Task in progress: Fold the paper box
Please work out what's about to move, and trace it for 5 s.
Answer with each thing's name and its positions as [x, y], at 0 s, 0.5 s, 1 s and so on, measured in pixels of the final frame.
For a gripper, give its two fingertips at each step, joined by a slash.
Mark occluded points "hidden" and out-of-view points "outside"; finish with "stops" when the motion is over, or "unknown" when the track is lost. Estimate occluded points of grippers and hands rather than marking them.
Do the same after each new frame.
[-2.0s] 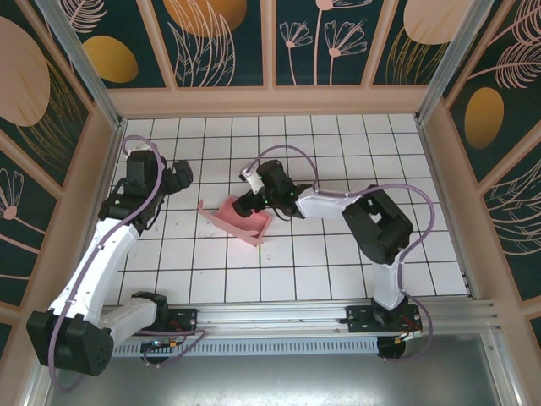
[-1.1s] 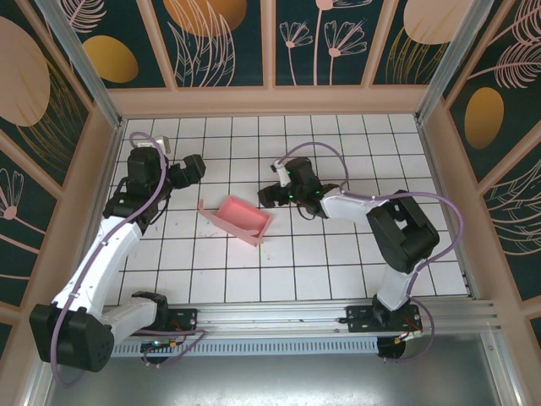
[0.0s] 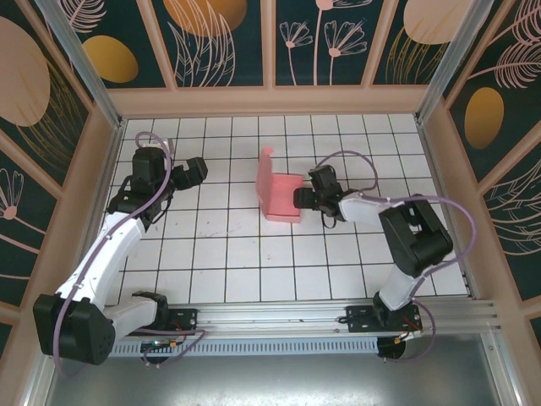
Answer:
pink paper box: [278, 191] [281, 191] [271, 185] [264, 176] [264, 176] [265, 176] [265, 177] [266, 178] [267, 181] stops
robot's left gripper: [171, 172]/[200, 164] [175, 174]/[203, 167] [174, 178]/[202, 170] [174, 180]/[202, 172] [193, 140]/[220, 141] [237, 151]/[251, 161] [230, 165]/[236, 171] [233, 167]/[233, 167] [234, 177]/[234, 177] stops
robot's right gripper: [299, 197]/[322, 197] [321, 207]/[337, 210] [287, 218]/[300, 218] [256, 213]/[274, 209] [299, 173]/[319, 170] [302, 186]/[321, 182] [302, 186]/[321, 182] [302, 186]/[321, 183] [298, 169]/[317, 158] [287, 166]/[299, 148] [288, 159]/[290, 155]

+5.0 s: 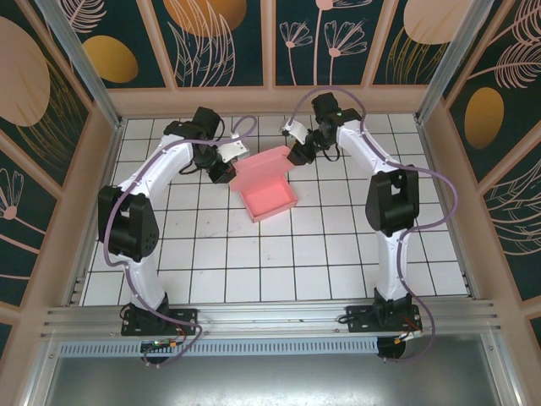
pink paper box: [265, 184] [265, 184] [265, 185] [265, 184] [266, 177] [268, 174] [269, 176] [271, 179] [272, 185] [272, 193] [274, 194]
robot's left gripper: [232, 177]/[232, 177] [232, 176]/[232, 176] [232, 176]/[232, 176] [232, 176]/[232, 176] [233, 170]/[233, 170] [240, 164]/[241, 164] [243, 163]/[243, 163] [247, 168]/[247, 168] [250, 175]/[250, 175] [251, 183]/[251, 183] [250, 187]/[250, 187]
robot's right gripper: [288, 160]/[290, 155] [287, 163]/[288, 159] [289, 164]/[290, 162] [289, 163]/[289, 163] [290, 163]/[291, 163] [293, 157]/[294, 157] [291, 157]/[291, 157] [293, 163]/[293, 163] [296, 174]/[297, 174] [298, 186]/[298, 186] [297, 192]/[297, 192]

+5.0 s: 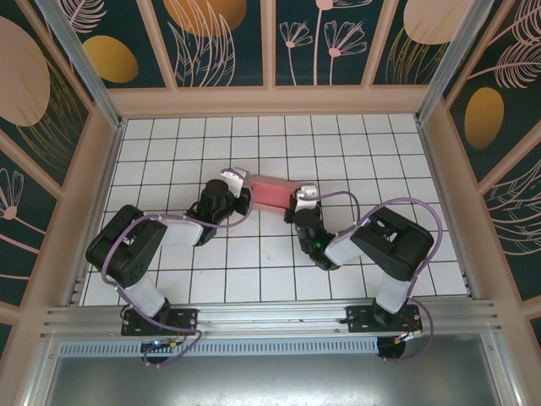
pink paper box: [274, 194] [274, 193] [275, 193] [276, 192] [278, 193] [282, 198] [282, 199] [282, 198] [281, 199] [281, 202] [279, 205]
robot's left gripper: [250, 187]/[250, 187] [250, 193]/[250, 193] [251, 191]/[251, 191] [239, 191]/[255, 197] [232, 184]/[257, 192] [239, 182]/[257, 180] [242, 198]/[259, 192] [255, 203]/[264, 200] [255, 201]/[262, 198] [257, 202]/[262, 200] [254, 204]/[258, 202]
robot's right gripper: [297, 192]/[297, 192] [286, 200]/[305, 196] [296, 199]/[320, 193] [299, 175]/[322, 175] [295, 194]/[316, 194] [301, 193]/[317, 194] [296, 192]/[313, 194] [293, 192]/[305, 194] [292, 192]/[303, 195] [295, 190]/[310, 195] [295, 188]/[308, 195]

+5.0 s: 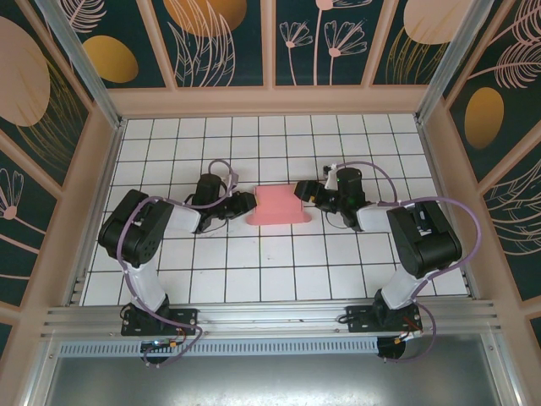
pink paper box: [279, 205] [278, 207] [276, 206] [279, 200] [283, 195] [286, 189] [294, 180] [302, 171] stops
robot's left gripper: [254, 204]/[258, 202] [254, 206]/[256, 204] [254, 205]/[255, 204] [253, 207]/[257, 203] [238, 185]/[255, 183] [231, 152]/[259, 169] [258, 164]/[278, 187] [265, 172]/[277, 190] [270, 166]/[279, 181] [273, 166]/[280, 177] [275, 169]/[278, 175]
robot's right gripper: [295, 188]/[307, 195] [295, 195]/[308, 203] [293, 195]/[303, 205] [293, 195]/[298, 203] [294, 196]/[298, 202] [302, 182]/[306, 188] [321, 165]/[323, 172] [326, 161]/[326, 169] [325, 163]/[325, 170] stops

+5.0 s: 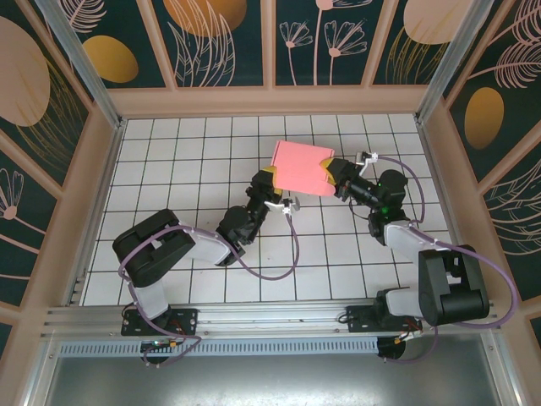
pink paper box: [303, 167] [301, 172] [291, 183] [280, 200] [275, 218] stops
robot's left gripper: [275, 169]/[278, 175] [273, 173]/[277, 181] [268, 181]/[273, 190] [253, 199]/[257, 209] [248, 216]/[252, 226] [248, 222]/[251, 232] [248, 222]/[251, 232] [248, 222]/[252, 231] [250, 220]/[254, 229] stops
robot's right gripper: [322, 163]/[321, 171] [321, 161]/[323, 173] [328, 170]/[337, 181] [337, 170]/[353, 175] [309, 187]/[325, 180] [296, 211]/[306, 199] [299, 214]/[303, 209] [299, 208]/[299, 208] [300, 204]/[300, 204] [297, 200]/[297, 200] [297, 200]/[297, 200]

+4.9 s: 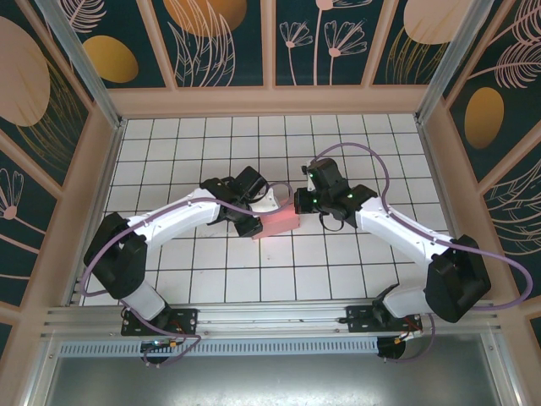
robot's left gripper: [251, 219]/[255, 228] [252, 218]/[256, 227] [251, 217]/[257, 228] [251, 196]/[266, 215] [236, 191]/[256, 201] [228, 206]/[242, 211] [234, 208]/[239, 210] [240, 207]/[240, 207] [243, 203]/[243, 203] stops

